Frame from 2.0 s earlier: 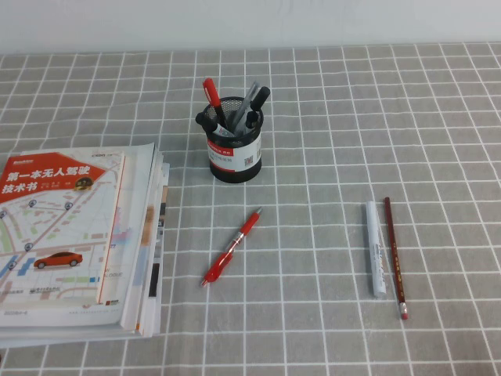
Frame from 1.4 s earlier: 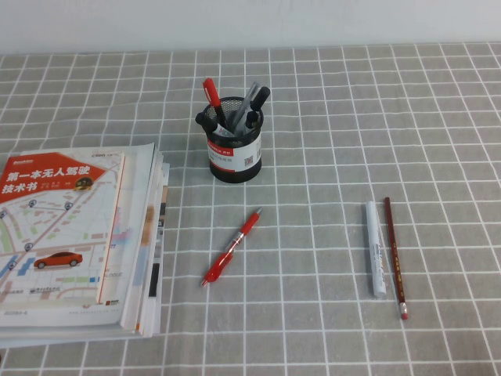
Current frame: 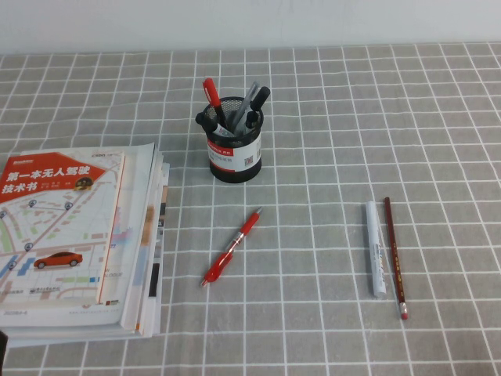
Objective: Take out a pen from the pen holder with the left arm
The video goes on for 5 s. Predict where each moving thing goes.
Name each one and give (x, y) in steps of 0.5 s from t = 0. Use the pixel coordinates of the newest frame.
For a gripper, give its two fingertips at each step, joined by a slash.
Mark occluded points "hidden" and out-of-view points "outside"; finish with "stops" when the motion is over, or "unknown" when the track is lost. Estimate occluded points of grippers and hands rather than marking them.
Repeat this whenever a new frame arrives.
white marker with black cap: (224, 143) (224, 143) (224, 143) (224, 143) (224, 143) (224, 143) (224, 143) (225, 141) (222, 110) (231, 57) (280, 132)
black robot gripper: outside outside outside (81, 171)/(74, 157) (188, 110)/(158, 92) (212, 118)/(190, 81) (229, 128)/(214, 103) (222, 123)/(212, 112) (220, 96)/(213, 85) (217, 48)/(211, 36) (256, 112)/(257, 101)

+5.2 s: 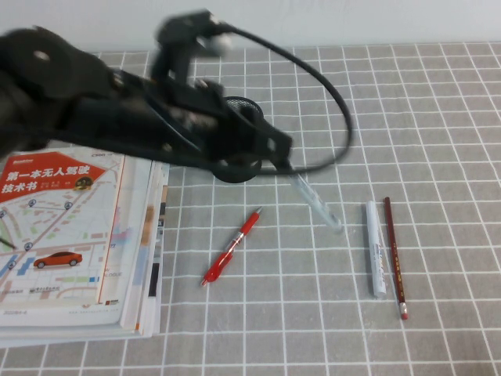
white marker with black cap: (310, 197) (359, 209) hidden hidden hidden (337, 205) hidden hidden (306, 216) (335, 232) (357, 244)
black robot gripper: (283, 167)/(288, 157) (343, 193)/(350, 184) (329, 197)/(332, 187) (316, 200)/(315, 191) (302, 203)/(297, 194) (303, 207)/(299, 198) (308, 213)/(290, 194) (316, 221)/(276, 184) (294, 230)/(254, 194) (292, 241)/(264, 215) (268, 205)/(246, 159)

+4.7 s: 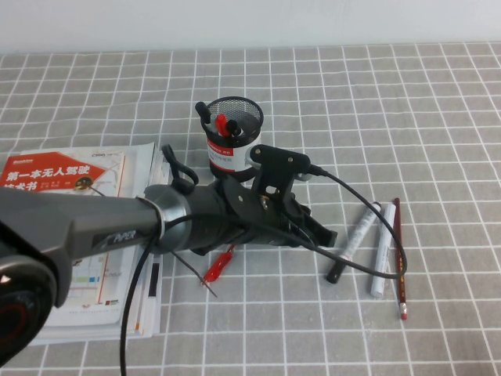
black robot gripper: (297, 243)/(275, 221) (249, 179)/(226, 117) (219, 141)/(197, 55) outside (62, 239)/(52, 228) (103, 252)/(93, 243) (119, 261)/(109, 252) outside outside outside outside

